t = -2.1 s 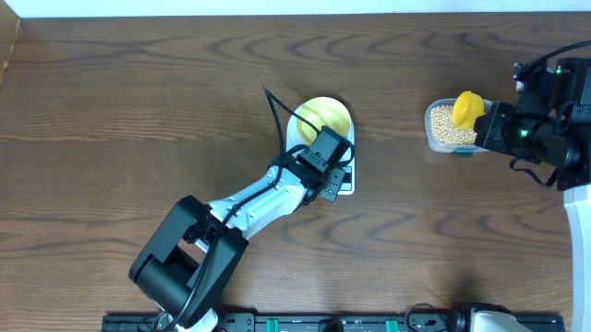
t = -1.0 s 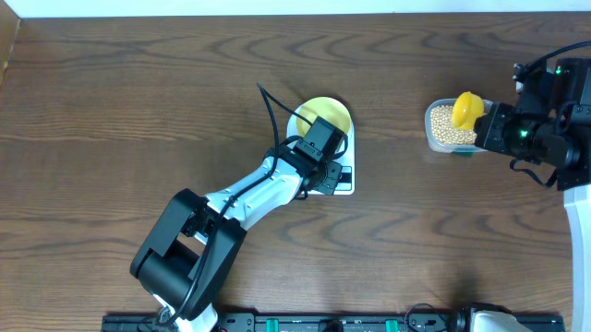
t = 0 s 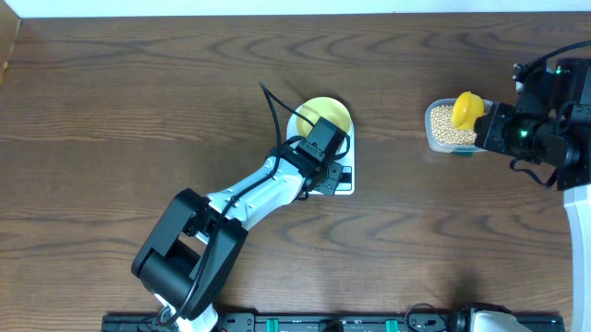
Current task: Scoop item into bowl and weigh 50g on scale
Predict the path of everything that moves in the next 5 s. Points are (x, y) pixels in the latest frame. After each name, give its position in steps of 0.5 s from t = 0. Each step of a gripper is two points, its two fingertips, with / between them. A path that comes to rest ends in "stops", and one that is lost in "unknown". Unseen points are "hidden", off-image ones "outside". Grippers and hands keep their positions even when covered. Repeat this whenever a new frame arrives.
yellow plastic scoop: (471, 113) (471, 113) (470, 115) (469, 113) (469, 109) (469, 105) (472, 103) (478, 90) (481, 80) (479, 82) (477, 85)
robot's left gripper: (322, 176)/(323, 176) (306, 168)/(307, 169) (301, 163)/(305, 165) (267, 172)/(299, 182) (259, 177)/(293, 187) (240, 181)/(280, 191) (248, 186)/(269, 191) (290, 167)/(291, 168) (317, 194)/(318, 195) (327, 183)/(328, 184) (330, 171)/(331, 172)
robot's right gripper: (477, 124)/(477, 124) (477, 125)/(477, 125) (477, 127)/(477, 127) (476, 126)/(476, 126) (478, 110)/(478, 110) (476, 116)/(476, 116) (478, 117)/(478, 117) (486, 99)/(486, 99) (487, 94)/(487, 94) (483, 101)/(483, 101) (483, 101)/(483, 101)

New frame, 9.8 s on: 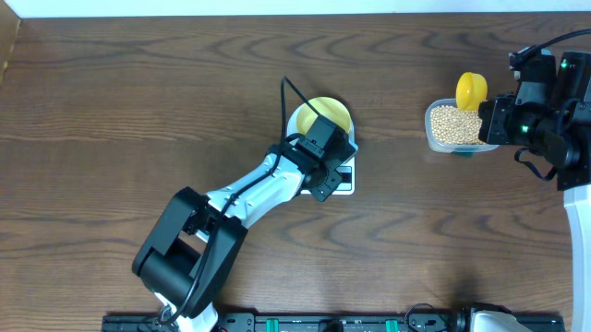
yellow plastic scoop: (474, 95) (473, 96) (473, 102) (471, 110) (472, 110) (473, 110) (476, 105) (481, 100) (491, 92) (498, 92) (504, 93)
robot's left gripper: (325, 178)/(326, 179) (309, 131)/(338, 157) (198, 132)/(246, 148) (201, 155)/(244, 172) (203, 155)/(246, 172) (203, 155)/(246, 172) (204, 150)/(247, 167) (232, 142)/(272, 159) (272, 153)/(306, 175) (276, 160)/(312, 185) (274, 159)/(310, 184)
robot's right gripper: (482, 109)/(482, 109) (481, 109)/(481, 109) (480, 116)/(480, 116) (478, 125)/(478, 125) (479, 122)/(479, 122) (479, 122)/(479, 122) (483, 119)/(483, 119) (486, 113)/(486, 113) (496, 104)/(496, 104) stops

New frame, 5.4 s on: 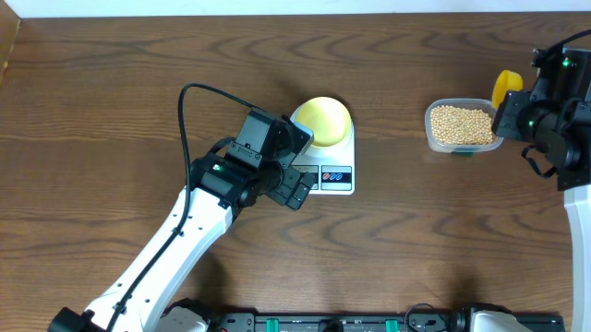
yellow plastic scoop: (509, 93) (513, 99) (515, 102) (510, 103) (491, 103) (482, 110) (475, 116) (468, 118) (464, 118) (466, 119) (468, 120)
robot's right gripper: (510, 106)/(510, 106) (512, 112)/(512, 112) (512, 118)/(512, 118) (524, 114)/(524, 114) (494, 110)/(494, 110) (488, 118)/(488, 118) (480, 123)/(480, 123) (469, 123)/(469, 123) (470, 123)/(470, 123) (476, 121)/(476, 121) (483, 130)/(483, 130)

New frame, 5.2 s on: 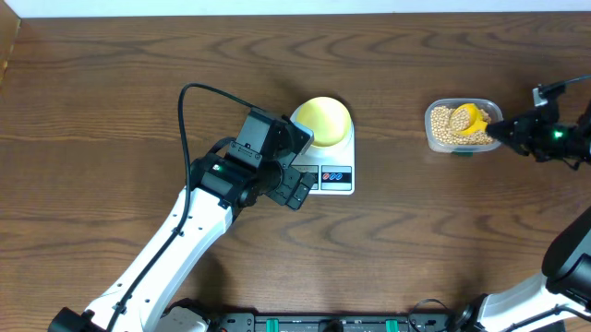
yellow plastic scoop: (469, 121) (484, 116) (483, 102) (430, 100) (381, 100) (350, 107) (347, 101) (344, 94) (340, 97) stops
robot's right gripper: (490, 128)/(490, 128) (506, 128)/(506, 128) (506, 118)/(506, 118) (458, 108)/(458, 108) (406, 110)/(406, 110) (367, 114)/(367, 114) (362, 110)/(362, 110) (357, 104)/(357, 104) (353, 106)/(353, 106) stops

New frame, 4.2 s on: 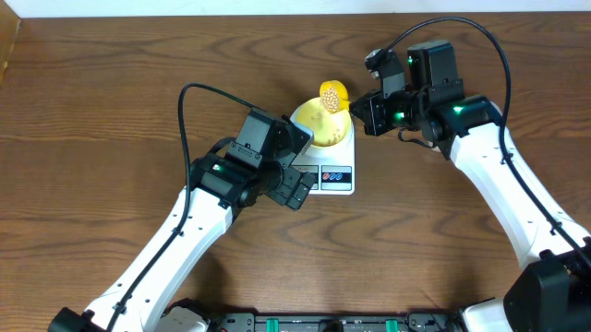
yellow plastic scoop: (338, 98) (338, 98) (337, 98) (337, 96) (334, 96) (326, 97) (352, 91) (447, 84) (492, 107) hidden hidden
robot's right gripper: (352, 108)/(352, 108) (353, 110)/(353, 110) (353, 108)/(353, 108) (350, 110)/(350, 110) (350, 107)/(350, 107) (341, 111)/(341, 111) (356, 99)/(356, 99) (460, 104)/(460, 104) (490, 123)/(490, 123) (482, 129)/(482, 129) (457, 134)/(457, 134)

